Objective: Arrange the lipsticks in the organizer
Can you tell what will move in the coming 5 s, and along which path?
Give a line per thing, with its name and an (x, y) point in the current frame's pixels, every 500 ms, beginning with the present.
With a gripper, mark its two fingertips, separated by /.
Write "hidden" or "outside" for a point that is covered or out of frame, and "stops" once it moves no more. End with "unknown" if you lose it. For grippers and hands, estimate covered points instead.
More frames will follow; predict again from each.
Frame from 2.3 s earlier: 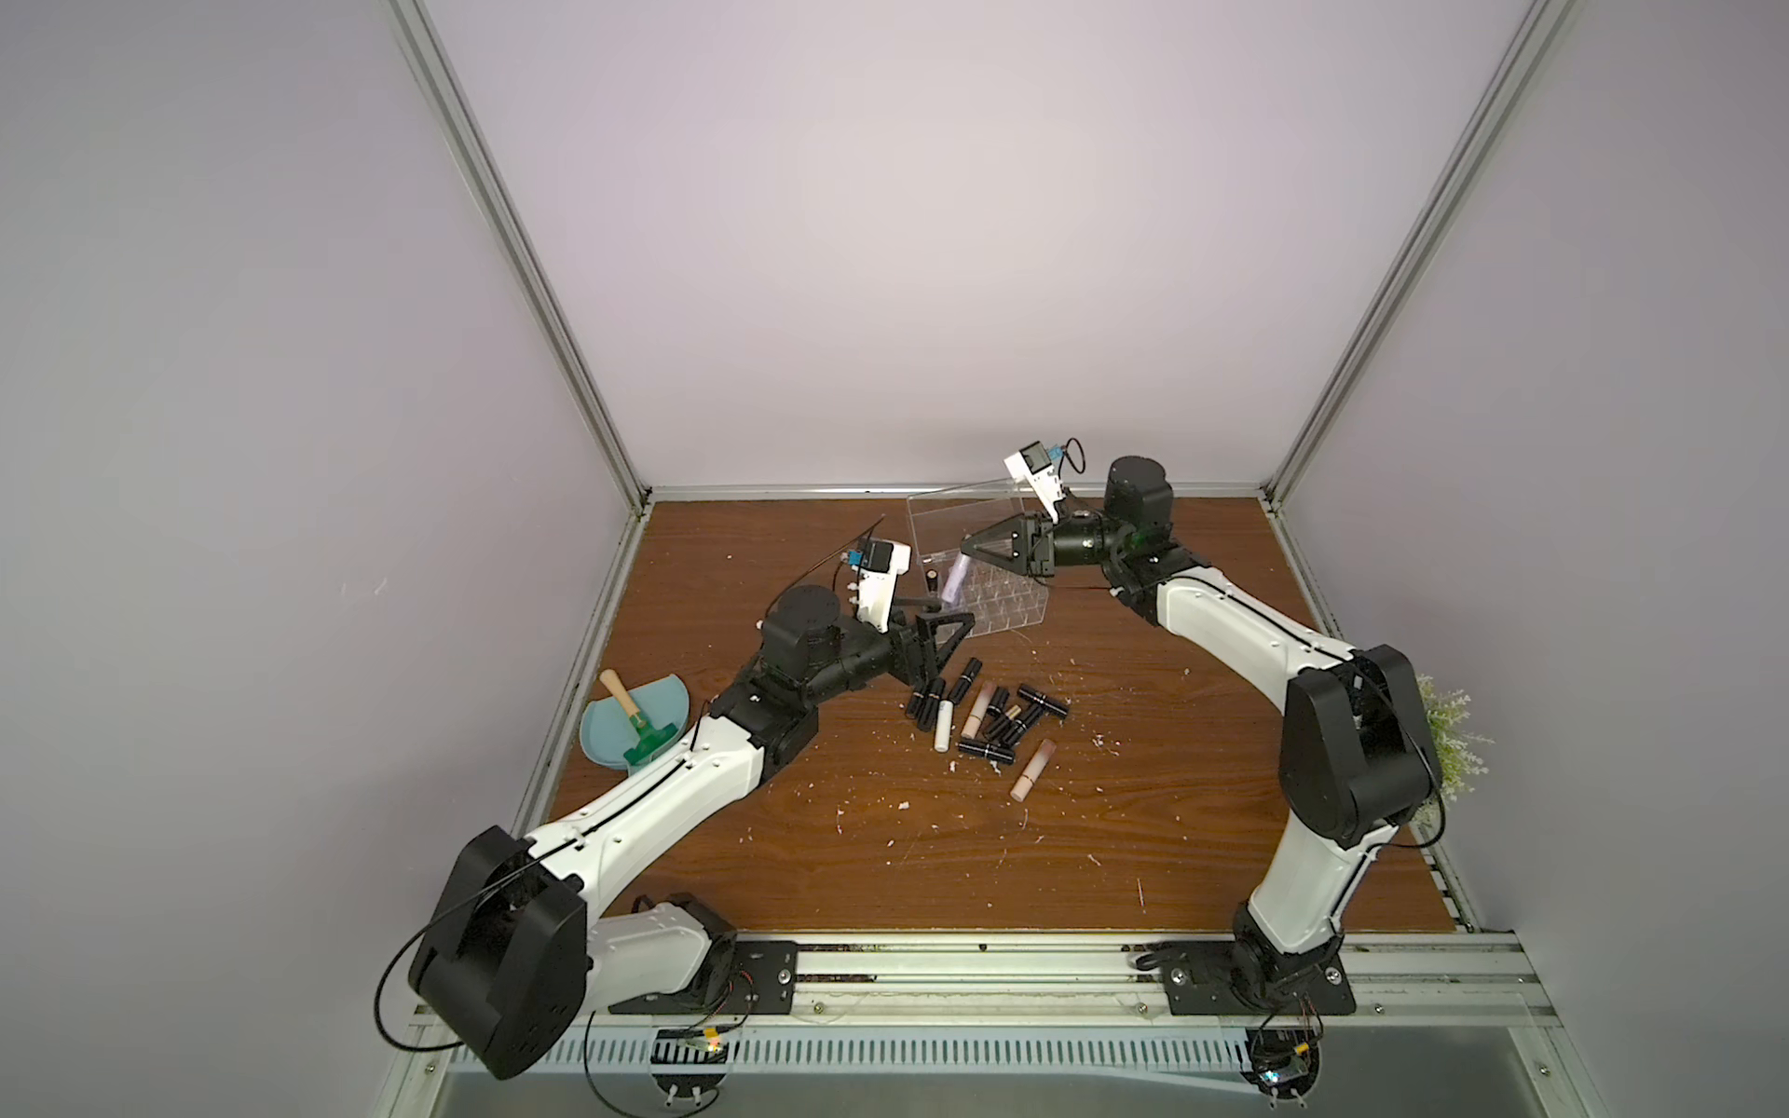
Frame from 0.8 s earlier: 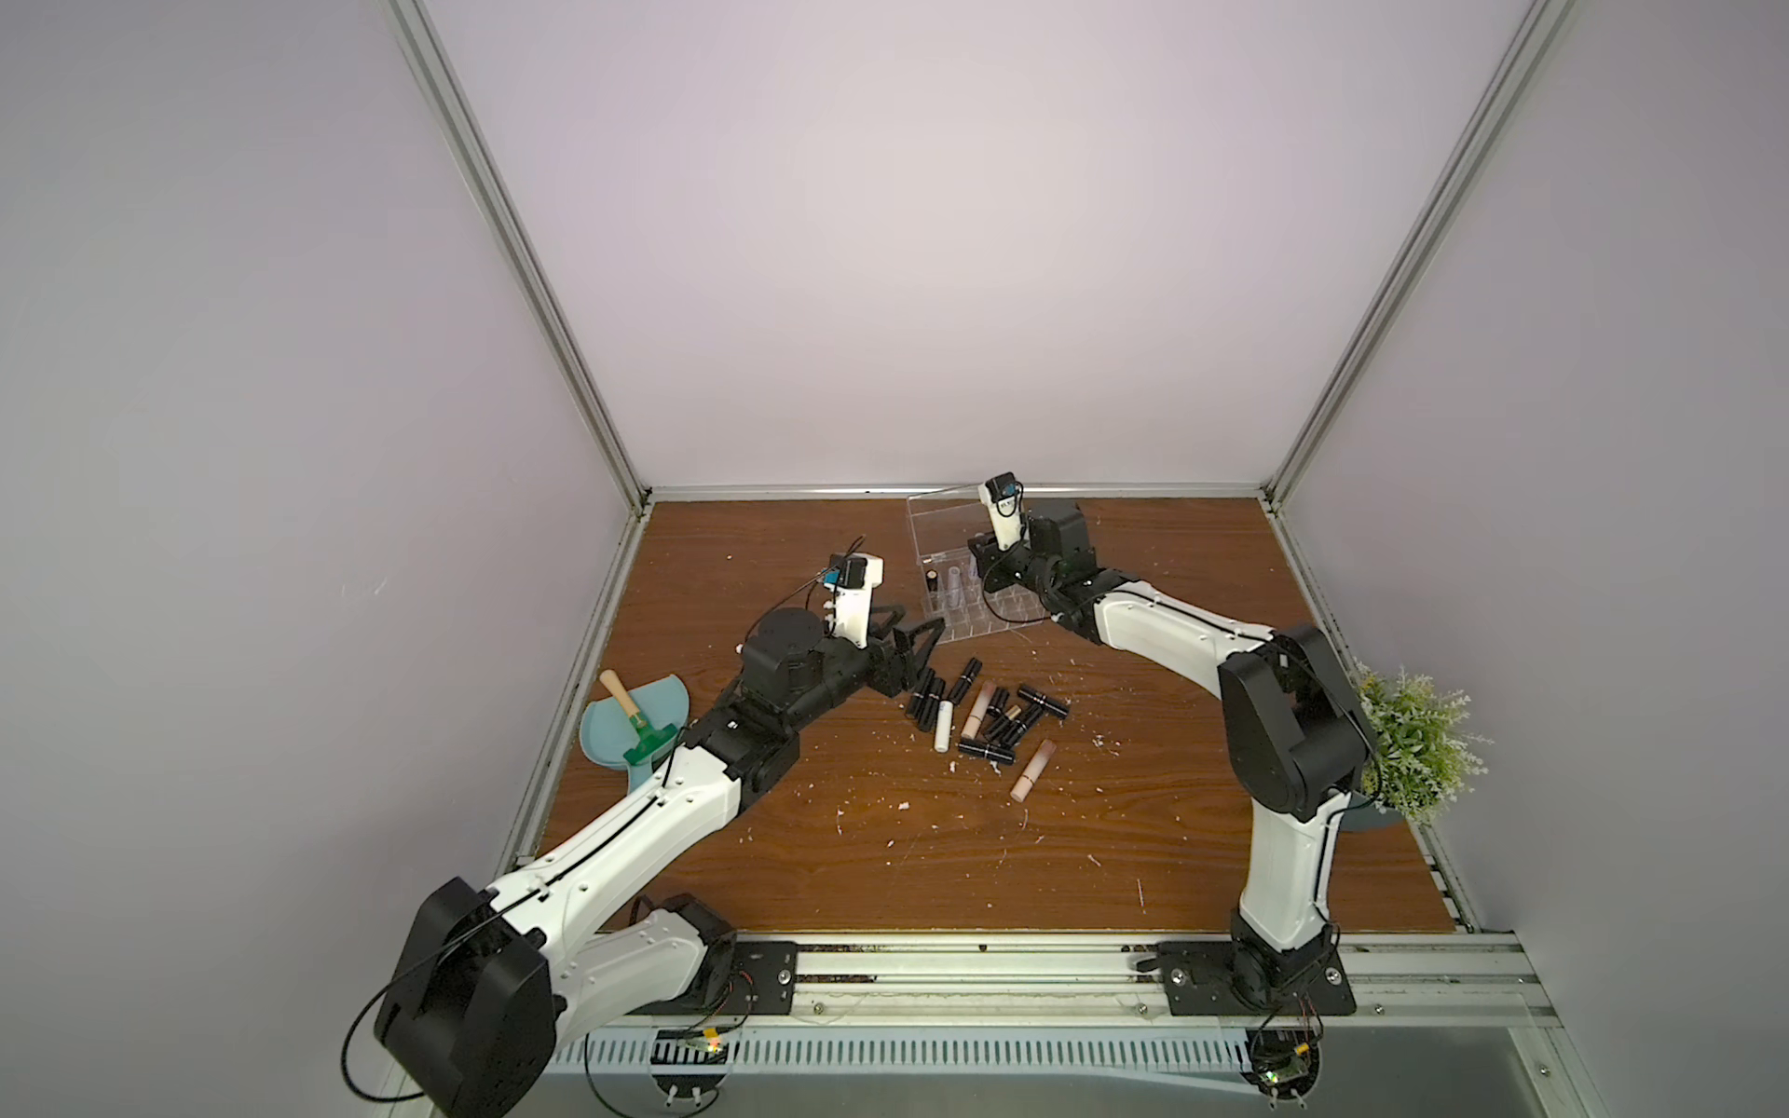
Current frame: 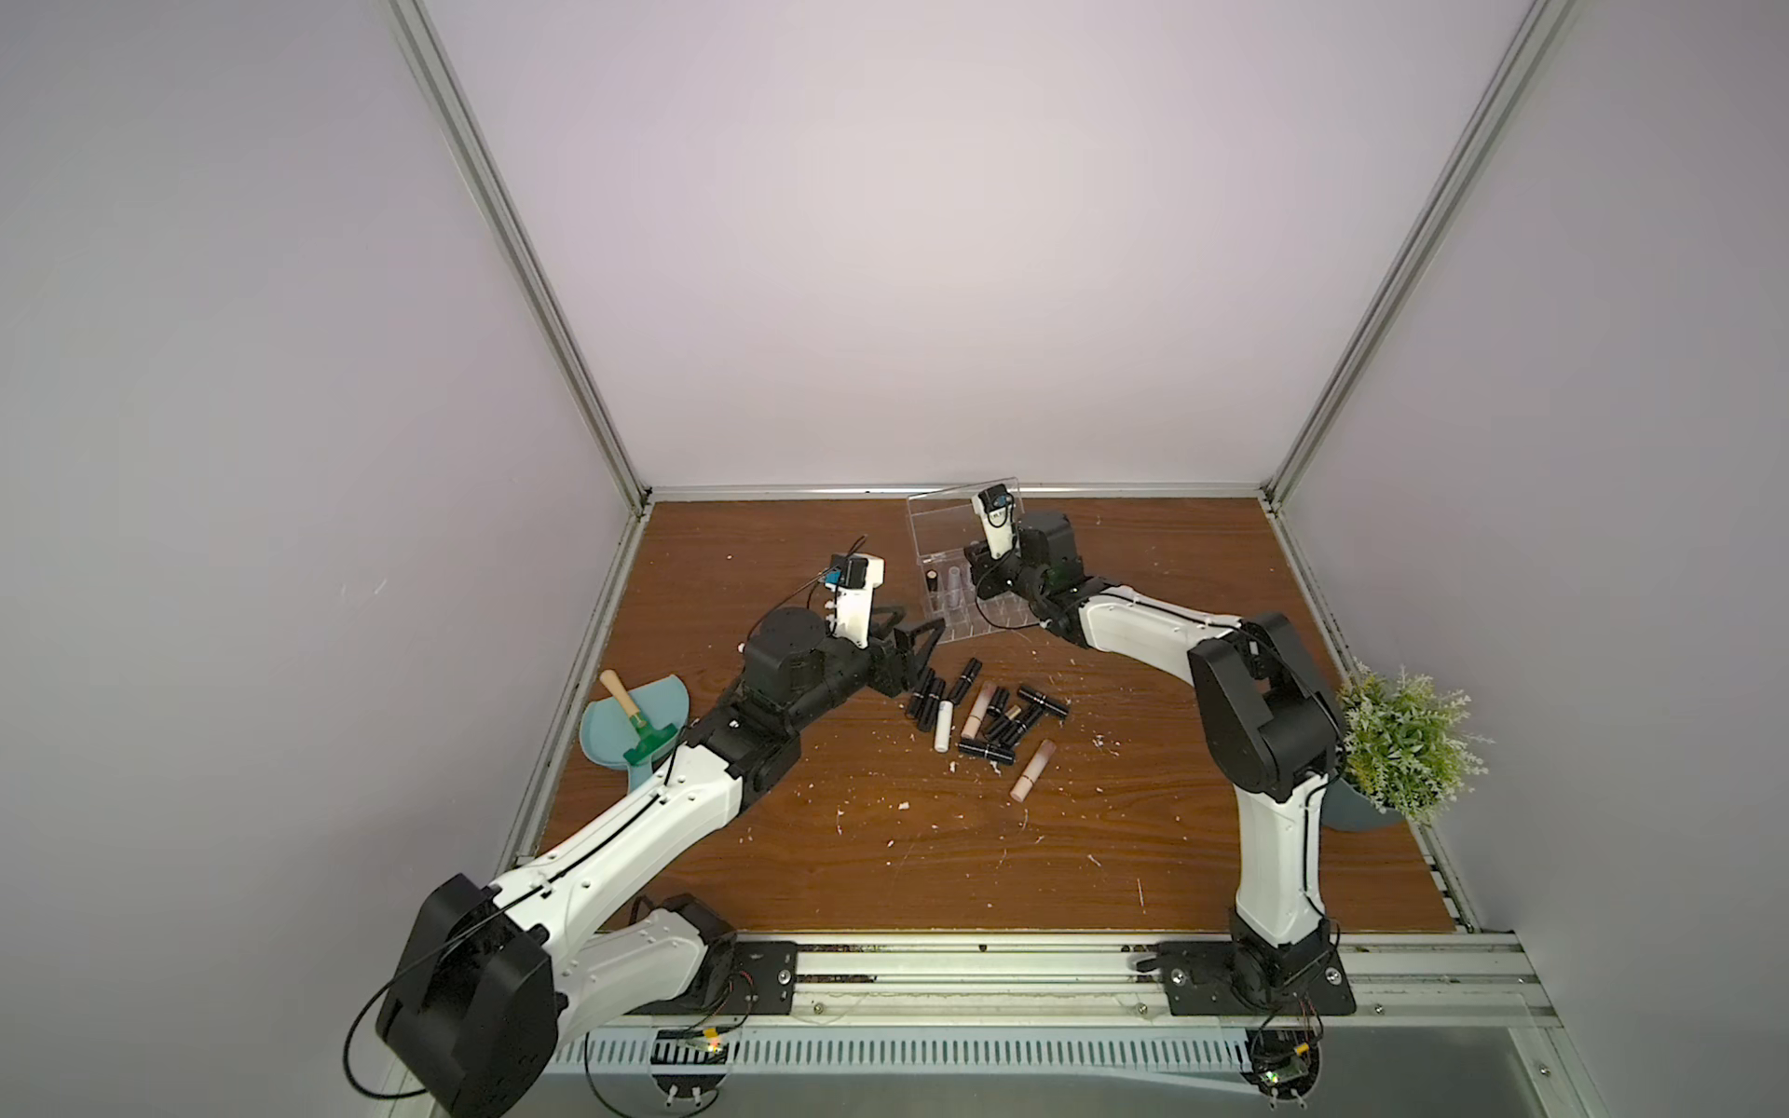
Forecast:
robot's left gripper: (908, 611)/(943, 624) (908, 612)/(943, 625) (910, 615)/(945, 627) (908, 636)/(943, 643) (908, 686)/(940, 692) (896, 699)/(924, 705) (901, 693)/(927, 699) (902, 698)/(925, 704) (901, 702)/(922, 708) (904, 699)/(923, 704) (904, 687)/(917, 691)
robot's right gripper: (965, 549)/(973, 546) (963, 550)/(972, 547) (957, 557)/(980, 548) (980, 551)/(1007, 541) (1043, 519)/(1070, 513) stops

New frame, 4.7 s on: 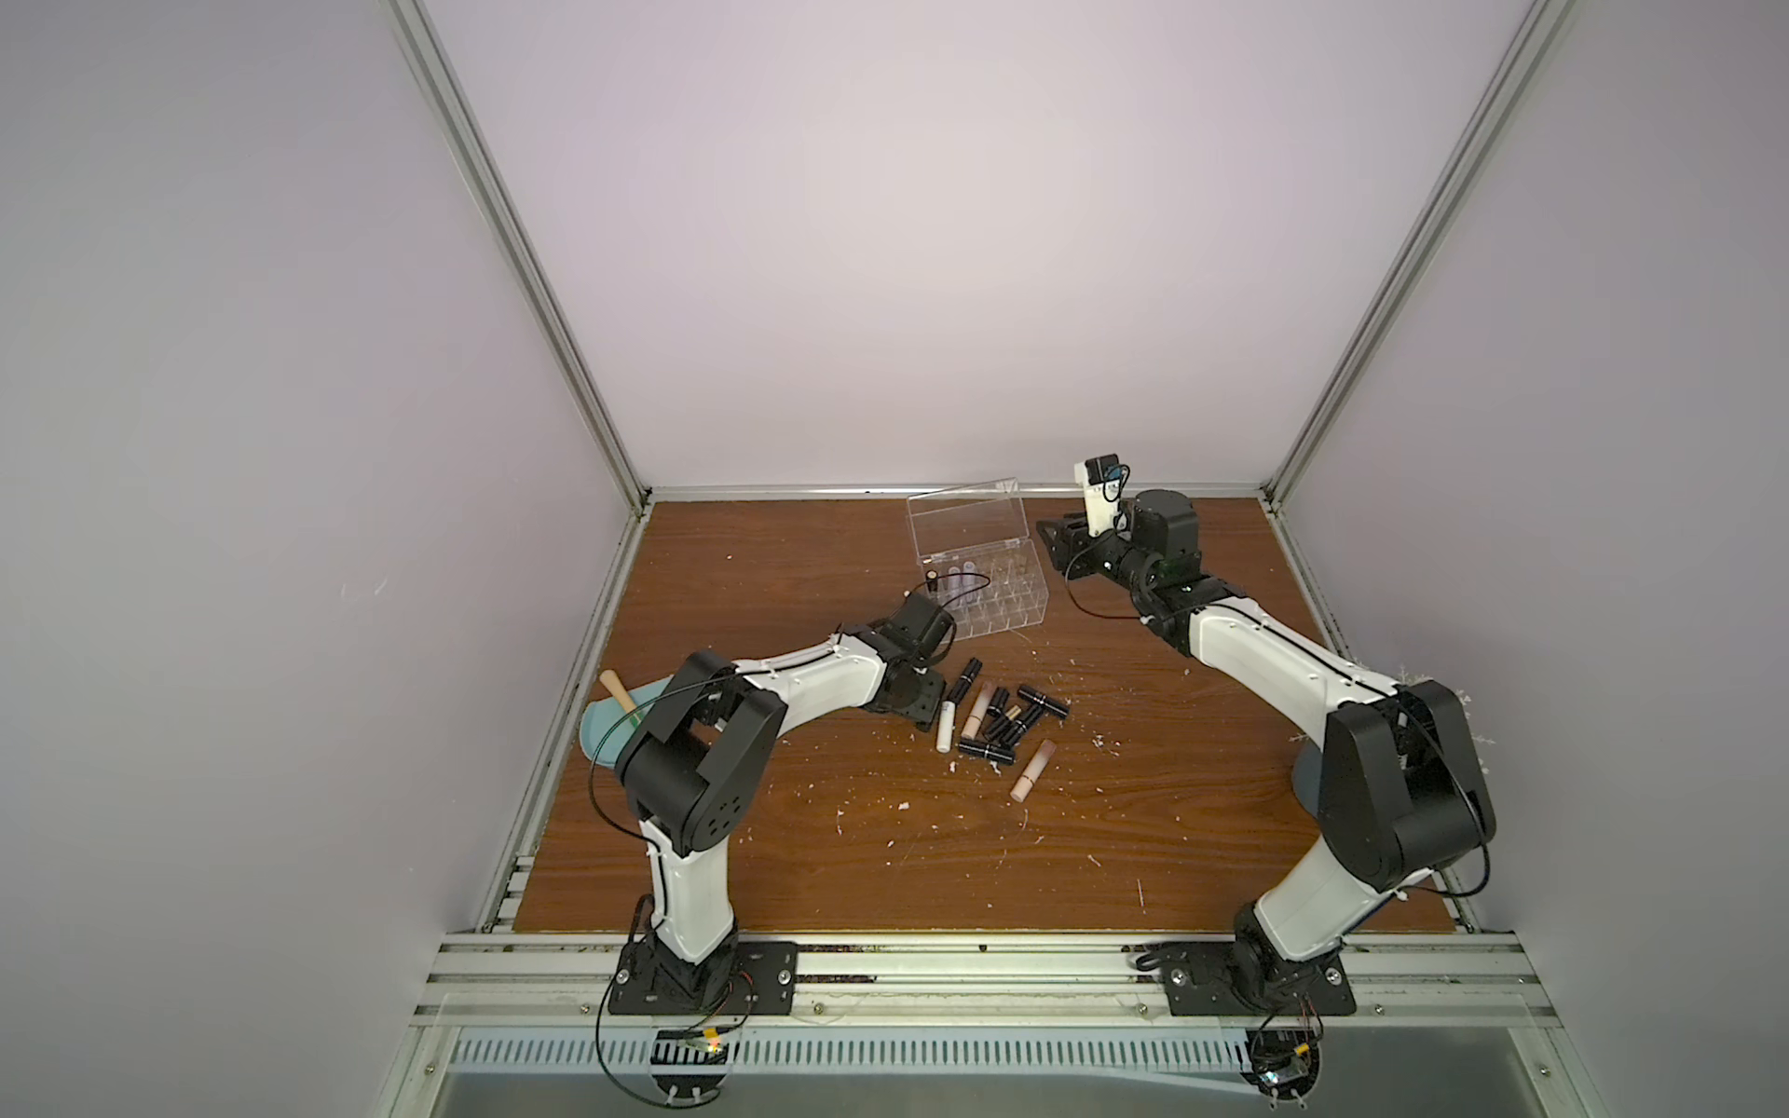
robot's left gripper: (905, 696)/(923, 701) (905, 667)/(917, 671) (942, 623)/(952, 626) (942, 618)/(951, 622) (943, 620)/(952, 624) (941, 617)/(951, 622) (941, 615)/(950, 620) (941, 615)/(950, 620) (931, 608)/(959, 624) (894, 601)/(928, 615) (879, 634)/(913, 644)
robot's right gripper: (1038, 523)/(1063, 517) (1037, 524)/(1063, 518) (991, 521)/(1004, 513) (981, 556)/(976, 547) (967, 574)/(955, 562) (960, 581)/(947, 571) (953, 584)/(945, 578) (949, 586)/(942, 581) (947, 585)/(942, 581) (943, 567)/(943, 563) (981, 547)/(989, 544)

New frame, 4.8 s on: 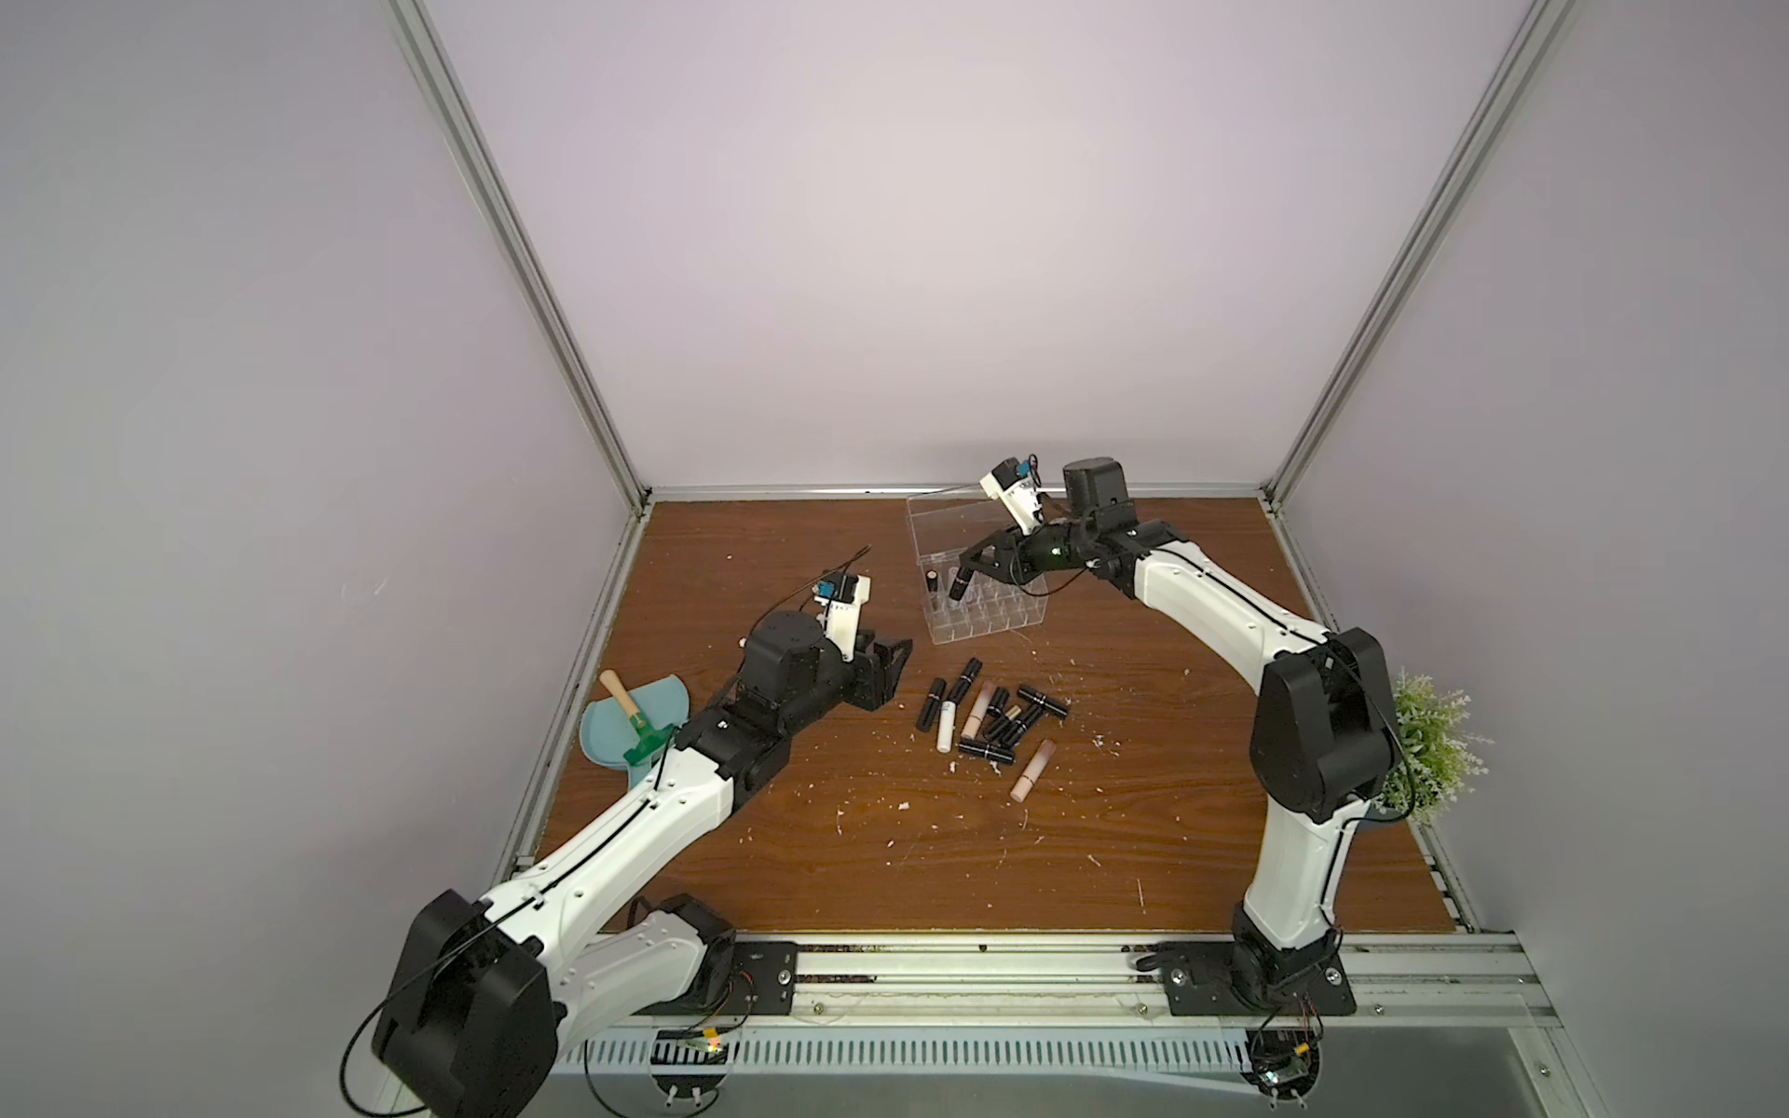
black lipstick: (962, 579) (977, 573) stops
robot's left gripper: (879, 635)/(913, 644) (880, 634)/(913, 643) (880, 633)/(914, 643) (881, 634)/(915, 643) (882, 636)/(915, 645) (882, 636)/(915, 645) (889, 655)/(919, 662) (897, 710)/(924, 718) (907, 709)/(936, 717) stops
robot's right gripper: (961, 556)/(968, 553) (1000, 535)/(1011, 532) (999, 538)/(1009, 535) (992, 532)/(1002, 530) (986, 541)/(996, 539) (980, 546)/(993, 542) (984, 559)/(1007, 552) (1037, 515)/(1061, 510) stops

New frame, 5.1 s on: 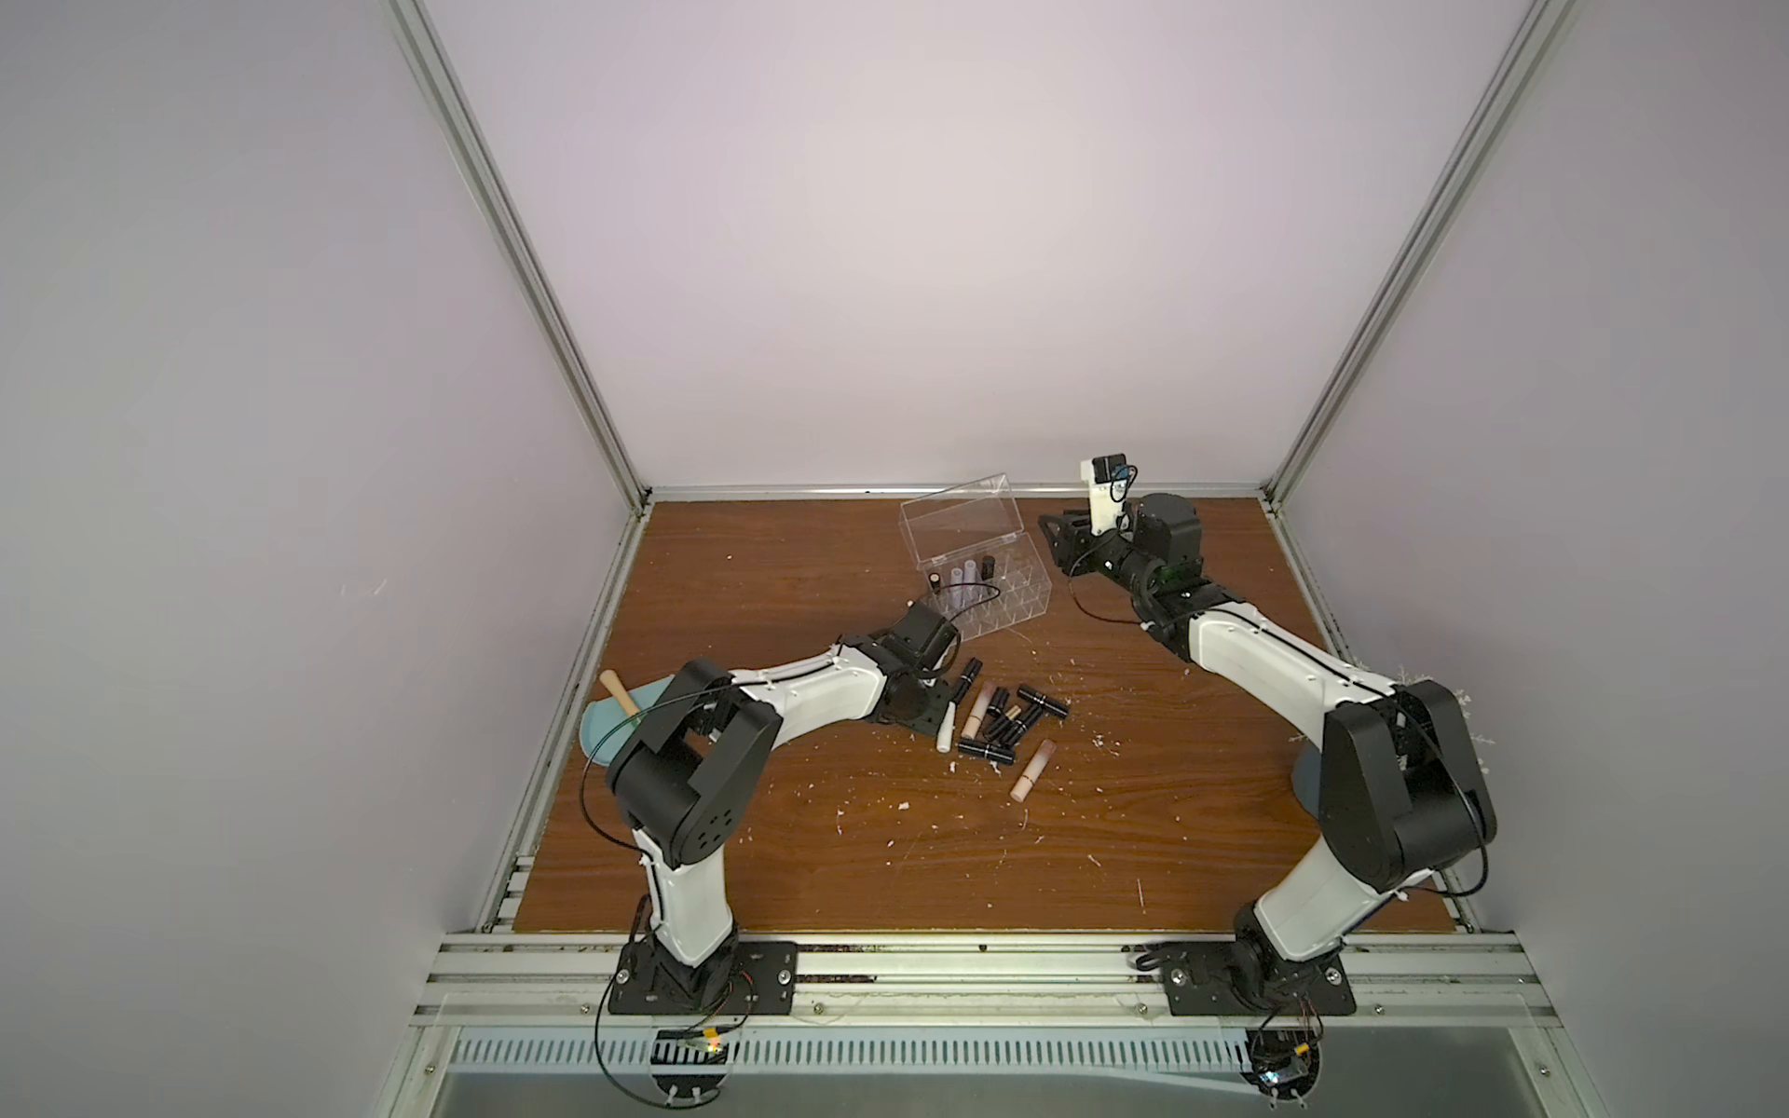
black lipstick: hidden hidden hidden hidden (945, 623) (943, 621) (941, 620) (937, 620) (936, 620) (932, 612) (981, 576)
robot's left gripper: (915, 708)/(939, 716) (915, 704)/(931, 710) (913, 692)/(926, 697) (927, 634)/(938, 638) (937, 642)/(946, 647) (934, 639)/(943, 644) (934, 642)/(942, 647) (935, 637)/(944, 641) (929, 633)/(946, 643) (911, 623)/(943, 640) (901, 616)/(935, 633)
robot's right gripper: (1039, 518)/(1062, 514) (1040, 518)/(1063, 514) (1038, 521)/(1060, 517) (1007, 526)/(1011, 525) (959, 583)/(951, 579) (956, 597)/(942, 589) (951, 604)/(938, 596) (937, 613)/(930, 608) (936, 612)/(932, 608) (928, 606)/(927, 602) (962, 556)/(969, 552)

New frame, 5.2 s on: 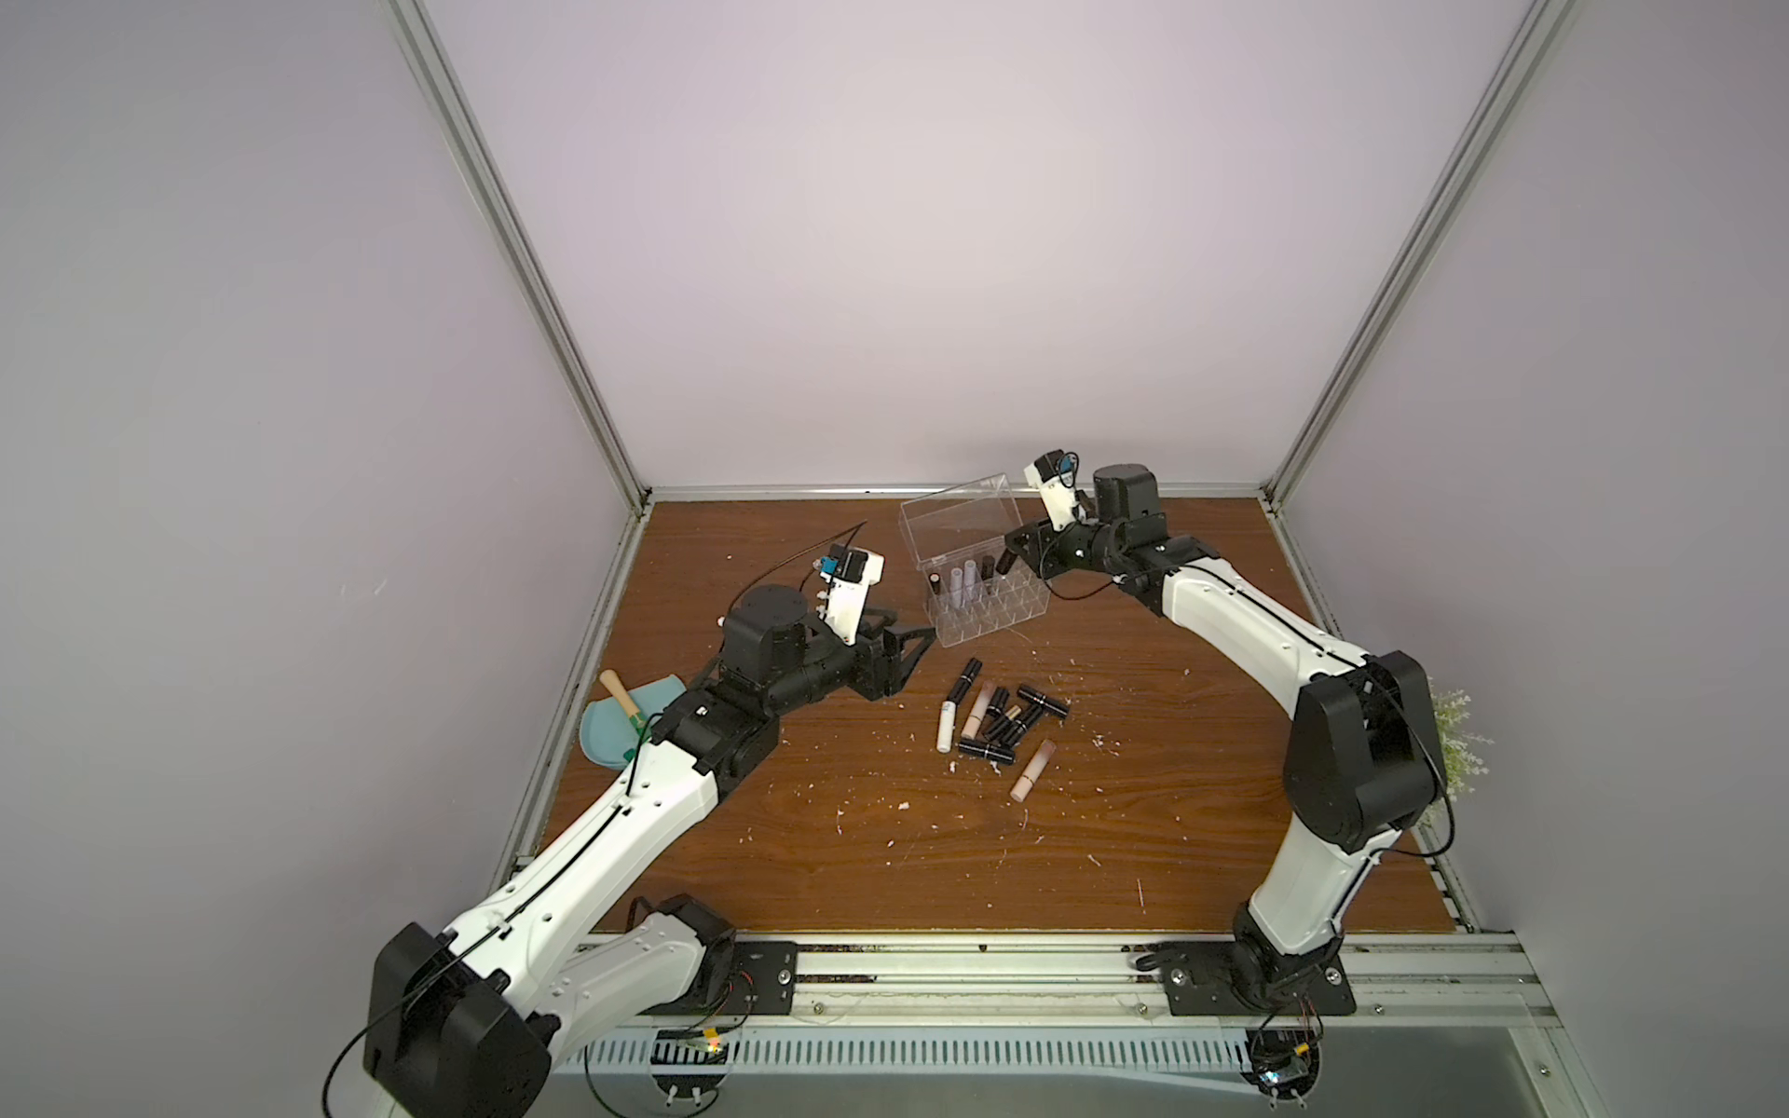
robot's right gripper: (1003, 538)/(1012, 535) (1021, 515)/(1032, 512) (1011, 527)/(1021, 524) (1007, 538)/(1017, 535) (1002, 540)/(1011, 537) (998, 544)/(1009, 541) (994, 544)/(1017, 537) (1042, 527)/(1064, 523) (1055, 539)/(1068, 538) (1048, 566)/(1054, 566) (1038, 581)/(1042, 580)

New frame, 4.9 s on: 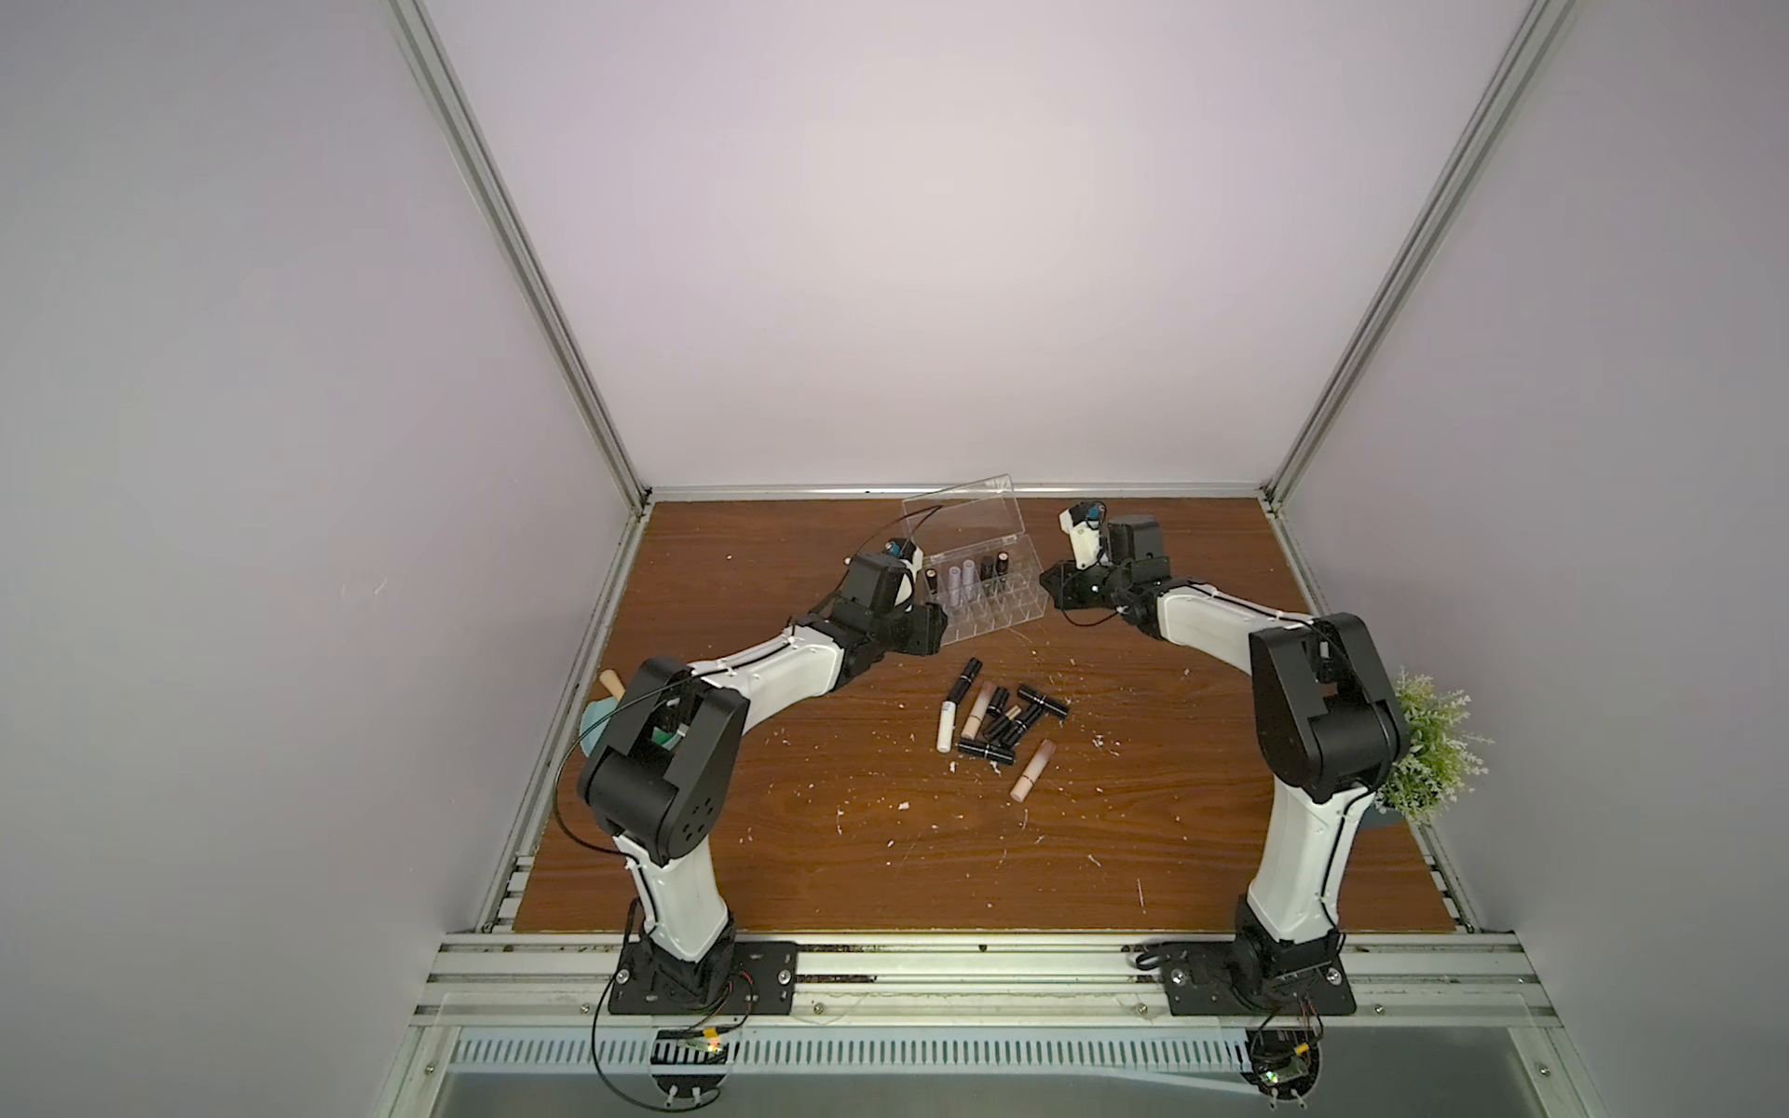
robot's left gripper: (912, 617)/(946, 620) (907, 615)/(941, 617) (901, 617)/(936, 619) (898, 616)/(933, 619) (897, 615)/(932, 618) (893, 625)/(928, 628) (900, 672)/(935, 679) (918, 668)/(952, 677) (933, 663)/(966, 674) (950, 671)/(983, 683) (944, 677)/(974, 688)

